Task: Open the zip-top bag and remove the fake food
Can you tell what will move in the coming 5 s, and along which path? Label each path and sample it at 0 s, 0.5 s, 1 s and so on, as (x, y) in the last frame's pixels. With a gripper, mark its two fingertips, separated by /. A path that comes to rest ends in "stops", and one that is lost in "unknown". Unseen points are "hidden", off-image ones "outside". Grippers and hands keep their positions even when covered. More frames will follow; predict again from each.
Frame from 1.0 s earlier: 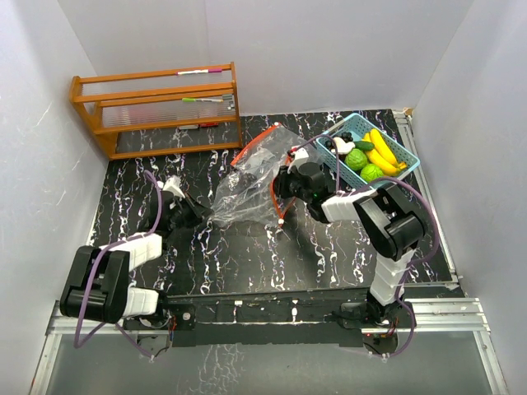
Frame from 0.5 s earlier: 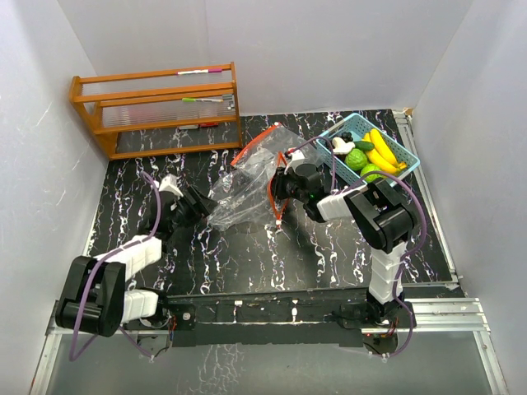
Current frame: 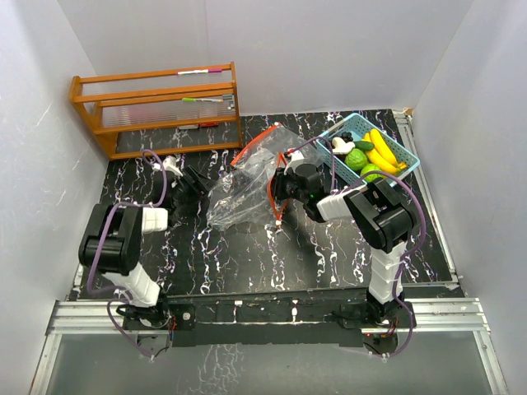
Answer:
clear zip-top bag with orange zipper: (249, 194) (247, 192) (248, 189) (251, 191) (246, 196) (239, 200) (244, 198) (248, 198) stops
dark purple fake fruit: (244, 179) (240, 179) (241, 174) (260, 194) (259, 188) (256, 181) (292, 162) (342, 132) hidden hidden (352, 132)
robot's left gripper: (205, 190)/(216, 182) (219, 185)/(220, 183) (222, 173)/(222, 173) (231, 181)/(231, 181) (230, 189)/(230, 189) (229, 190)/(229, 190) (218, 195)/(218, 195) (219, 194)/(219, 194) (219, 193)/(219, 193) (212, 191)/(222, 181) (185, 174)/(203, 164)
robot's right gripper: (264, 186)/(267, 186) (263, 187)/(266, 187) (262, 178)/(265, 177) (259, 182)/(266, 181) (249, 183)/(263, 179) (242, 194)/(255, 188) (279, 167)/(294, 165) (336, 126)/(353, 131) (341, 122)/(362, 130) (343, 120)/(367, 127) (300, 158)/(327, 157)

